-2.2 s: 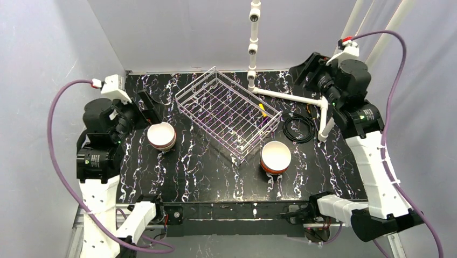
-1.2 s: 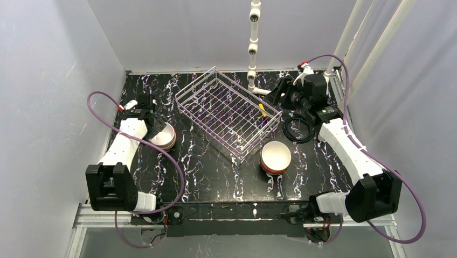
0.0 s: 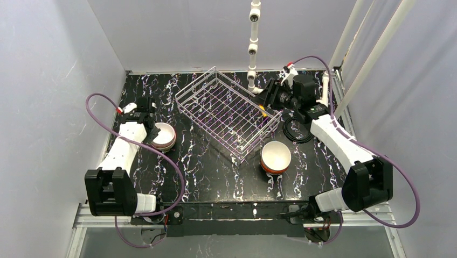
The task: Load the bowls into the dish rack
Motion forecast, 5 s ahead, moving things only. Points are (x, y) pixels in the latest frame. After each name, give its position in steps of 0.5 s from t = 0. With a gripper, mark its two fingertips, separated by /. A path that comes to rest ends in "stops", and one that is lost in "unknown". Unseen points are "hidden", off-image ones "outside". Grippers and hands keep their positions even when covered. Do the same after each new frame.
white bowl: (162, 134) (170, 121) (182, 125) (185, 136) (184, 141) (187, 140) (200, 107) (204, 96) (203, 94) stops
robot's left gripper: (149, 140)/(150, 139) (153, 123)/(154, 122) (169, 126)/(170, 126) (172, 135)/(173, 135) (170, 137)/(171, 137) (164, 130)/(181, 127) (139, 129)/(163, 120) (147, 136)/(171, 129) (151, 140)/(174, 133) (158, 142)/(180, 135) (162, 141)/(183, 135)
robot's right gripper: (252, 99)/(260, 101) (215, 113)/(222, 108) (183, 139)/(185, 126) (187, 152)/(186, 146) (183, 156)/(183, 156) (186, 157)/(186, 157) (194, 121)/(194, 121) (197, 89)/(197, 89) (196, 81)/(196, 81) (200, 80)/(200, 80) (204, 84)/(204, 84)

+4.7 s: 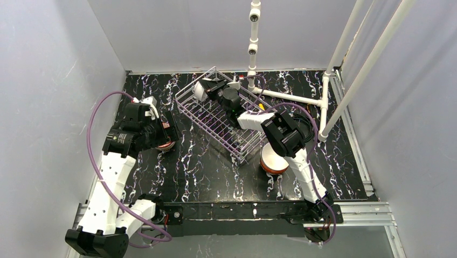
white bowl: (202, 90) (206, 93) (210, 95) (212, 97) (214, 101) (218, 106) (218, 106) (216, 99) (218, 91) stops
robot's left gripper: (160, 141)/(182, 135) (162, 142)/(183, 135) (163, 142)/(184, 135) (163, 142)/(184, 135) (161, 141)/(183, 134) (156, 140)/(178, 131) (157, 142)/(178, 132) (156, 143)/(177, 132) (154, 144)/(174, 133) (146, 149)/(163, 138) (147, 147)/(158, 141)
robot's right gripper: (202, 81)/(202, 81) (207, 85)/(207, 85) (211, 86)/(212, 88) (216, 88)/(217, 94) (224, 93)/(228, 101) (225, 87)/(236, 93) (211, 112)/(226, 113) (212, 106)/(223, 107) (217, 95)/(226, 96) (217, 91)/(221, 91) (212, 91)/(218, 91)

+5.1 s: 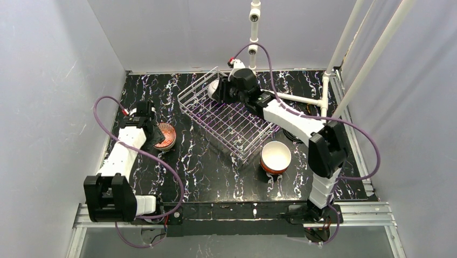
blue and red patterned bowl: (161, 136) (162, 135) (165, 135) (169, 133) (174, 133) (177, 137) (178, 138) (187, 125) (200, 103) (201, 102) (200, 99)
robot's left gripper: (148, 149)/(158, 143) (152, 147)/(155, 145) (152, 140)/(153, 139) (156, 128)/(157, 127) (163, 141)/(164, 140) (162, 142)/(163, 141) (160, 143)/(166, 140) (147, 138)/(167, 128) (133, 139)/(156, 127) (150, 144)/(171, 133) (148, 146)/(169, 135)
robot's right gripper: (213, 96)/(219, 95) (214, 112)/(220, 111) (212, 113)/(219, 111) (190, 122)/(195, 114) (172, 150)/(171, 138) (178, 159)/(176, 150) (175, 156)/(175, 156) (180, 158)/(180, 158) (194, 106)/(194, 106) (200, 95)/(200, 95) (198, 85)/(198, 85)

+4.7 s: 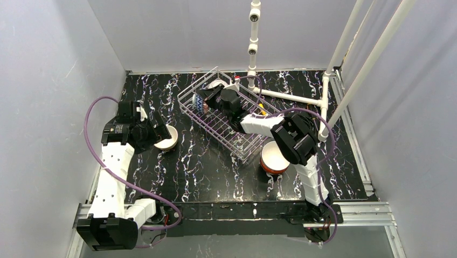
blue and red patterned bowl: (201, 102) (199, 96) (200, 97) (200, 98) (202, 98) (203, 98) (204, 98) (205, 98) (207, 99) (210, 105) (213, 108)
robot's left gripper: (150, 147)/(170, 136) (150, 148)/(170, 137) (154, 158)/(173, 146) (153, 156)/(171, 144) stops
robot's right gripper: (199, 91)/(199, 91) (197, 85)/(197, 85) (198, 87)/(198, 87) (199, 88)/(199, 88) (202, 89)/(202, 90) (202, 92)/(203, 94) (204, 92)/(204, 94) (206, 94)/(206, 96) (207, 96)/(209, 102) (211, 101)/(216, 112) (213, 107)/(224, 119)

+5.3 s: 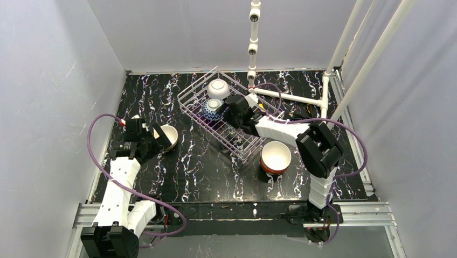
blue and red patterned bowl: (214, 109) (214, 109) (211, 108) (201, 103) stops
tan bowl with cream interior: (165, 138) (165, 138) (165, 138) (165, 138) (165, 138) (165, 138) (165, 138) (167, 138) (172, 134) (179, 139) (183, 145)
robot's left gripper: (150, 156)/(169, 144) (151, 156)/(170, 144) (150, 158)/(169, 146) (150, 160)/(168, 147) (151, 157)/(167, 146) (150, 155)/(162, 145) (153, 151)/(158, 147) (155, 144)/(155, 143) (158, 139)/(159, 138) (166, 144)/(167, 144) (169, 148)/(170, 147)
robot's right gripper: (218, 110)/(228, 118) (223, 104)/(226, 104) (218, 110)/(220, 110) (207, 106)/(209, 106) (207, 104)/(214, 105) (217, 105)/(225, 104) (225, 120)/(232, 118) (229, 125)/(236, 123) (226, 135)/(234, 129) (187, 169)/(190, 153) (175, 160)/(176, 146)

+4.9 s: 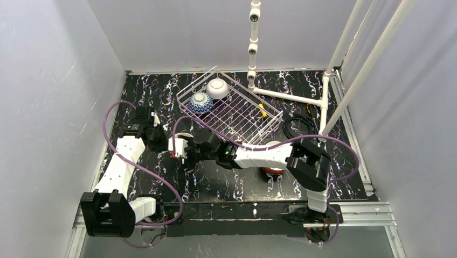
tan bowl with cream interior: (183, 145) (182, 144) (187, 143) (193, 141) (192, 126) (206, 102) (221, 100) stops
robot's left gripper: (169, 148)/(170, 148) (169, 147)/(170, 146) (166, 147)/(168, 146) (159, 145)/(168, 141) (143, 146)/(163, 135) (143, 146)/(163, 134) (147, 146)/(167, 135) (149, 145)/(169, 134) stops
robot's right gripper: (177, 163)/(178, 147) (177, 160)/(177, 149) (179, 157)/(179, 156) (187, 158)/(187, 157) (181, 141)/(181, 140) (207, 87)/(208, 87) (217, 92)/(217, 92) (221, 85)/(221, 86) stops

